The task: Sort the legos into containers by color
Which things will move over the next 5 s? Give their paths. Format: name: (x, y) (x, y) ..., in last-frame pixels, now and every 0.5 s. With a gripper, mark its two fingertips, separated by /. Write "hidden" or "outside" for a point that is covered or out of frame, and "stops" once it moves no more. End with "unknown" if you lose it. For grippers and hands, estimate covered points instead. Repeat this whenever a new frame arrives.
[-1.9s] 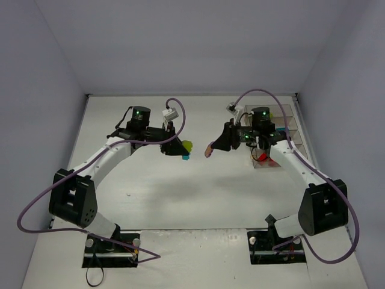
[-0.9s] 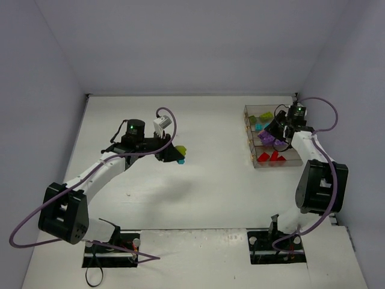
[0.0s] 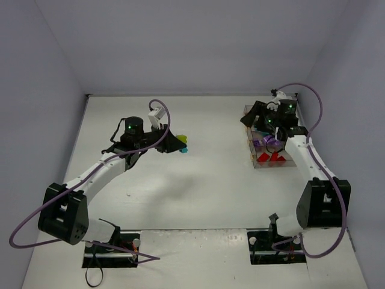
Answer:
cyan lego brick: (183, 149) (189, 139) (191, 136) hidden hidden (192, 132) (193, 133) (194, 132) (201, 131) (235, 130) (260, 128)
lime green lego brick: (182, 143) (187, 132) (188, 130) (189, 130) (189, 130) (188, 132) (187, 134) (188, 134) (186, 136) (185, 144) (184, 151)
lime green lego brick: (181, 139) (185, 128) (187, 125) (187, 126) (188, 126) (188, 126) (188, 127) (188, 127) (188, 128) (187, 137) (187, 144)
robot's left gripper: (181, 144)/(185, 145) (187, 133)/(190, 134) (188, 131)/(192, 130) (189, 131)/(193, 131) (189, 132)/(193, 131) (184, 131)/(191, 129) (182, 128)/(189, 126) (185, 128)/(189, 128) (182, 130)/(187, 129) (180, 139)/(185, 139) (182, 144)/(187, 146)
robot's right gripper: (241, 120)/(253, 123) (200, 139)/(207, 133) (192, 141)/(199, 135) (189, 140)/(195, 134) (191, 137)/(194, 134) (190, 137)/(195, 134) (190, 138)/(194, 135) (190, 138)/(195, 135) (203, 132)/(207, 129) (257, 122)/(263, 123) (259, 124)/(264, 126)

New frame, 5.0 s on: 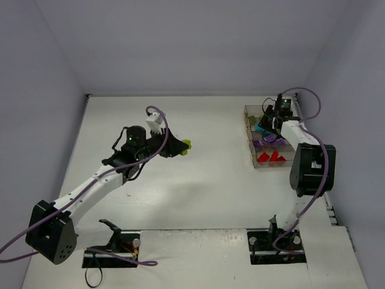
lime green lego brick: (184, 151) (185, 155) (188, 149) (191, 144) (194, 139) (197, 138) (197, 139) (197, 142) (197, 144) (205, 140) (233, 124)
lime green lego brick: (186, 144) (188, 147) (191, 143) (191, 140) (191, 137) (192, 137) (192, 138) (192, 142) (193, 144) (189, 144) (185, 143)
robot's left gripper: (182, 144)/(187, 145) (184, 147)/(188, 149) (188, 143)/(192, 146) (190, 134)/(193, 140) (193, 132)/(196, 138) (195, 135)/(198, 141) (195, 136)/(198, 142) (195, 139)/(198, 148) (195, 143)/(196, 150) (190, 142)/(192, 148) (186, 141)/(189, 147)
robot's right gripper: (259, 125)/(264, 127) (253, 122)/(265, 128) (230, 110)/(241, 113) (199, 131)/(205, 132) (197, 135)/(201, 136) (196, 138)/(198, 138) (196, 138)/(198, 138) (196, 139)/(198, 139) (196, 143)/(198, 143) (204, 138)/(205, 138) (229, 122)/(232, 123)

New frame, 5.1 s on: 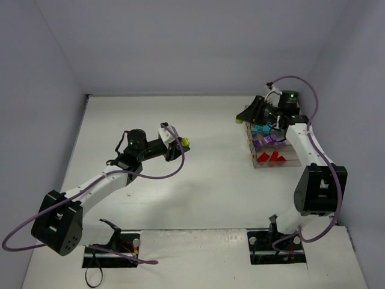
lime green lego brick: (239, 120) hidden (258, 113) (256, 116) hidden hidden (256, 116) (256, 116) hidden (256, 116) (256, 116)
lime green lego brick: (185, 143) (175, 144) (174, 147) (176, 148) (182, 140) (183, 139) (185, 141) hidden (199, 129) (259, 103) (274, 108)
robot's left gripper: (186, 141)/(189, 146) (176, 144)/(180, 148) (174, 147)/(178, 152) (175, 148)/(179, 153) (181, 137)/(185, 143) (183, 137)/(186, 143) (185, 138)/(188, 144) (186, 138)/(189, 144) (177, 131)/(189, 149) (150, 147)/(169, 156) (142, 161)/(162, 163)
robot's right gripper: (237, 116)/(241, 118) (257, 102)/(263, 104) (255, 107)/(265, 109) (246, 107)/(258, 109) (196, 129)/(205, 126) (188, 136)/(194, 133) (184, 138)/(191, 136) (182, 140)/(186, 139) (193, 132)/(196, 131) (256, 101)/(260, 102) (274, 103)/(278, 105)

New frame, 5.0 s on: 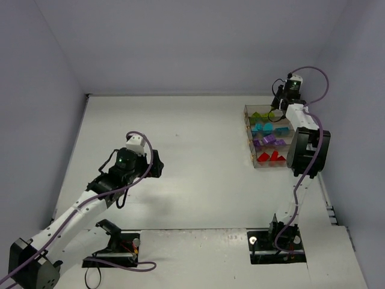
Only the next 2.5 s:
lime green lego brick: (274, 108) (283, 115) stops
robot's left gripper: (141, 162)/(162, 164) (139, 162)/(160, 163) (132, 161)/(154, 160) (122, 157)/(145, 155) (115, 158)/(139, 156) (113, 160)/(136, 158)
robot's right gripper: (274, 104)/(278, 105) (277, 106)/(288, 110) (274, 93)/(291, 98) (271, 111)/(295, 116) (270, 129)/(297, 130) (275, 132)/(302, 135)

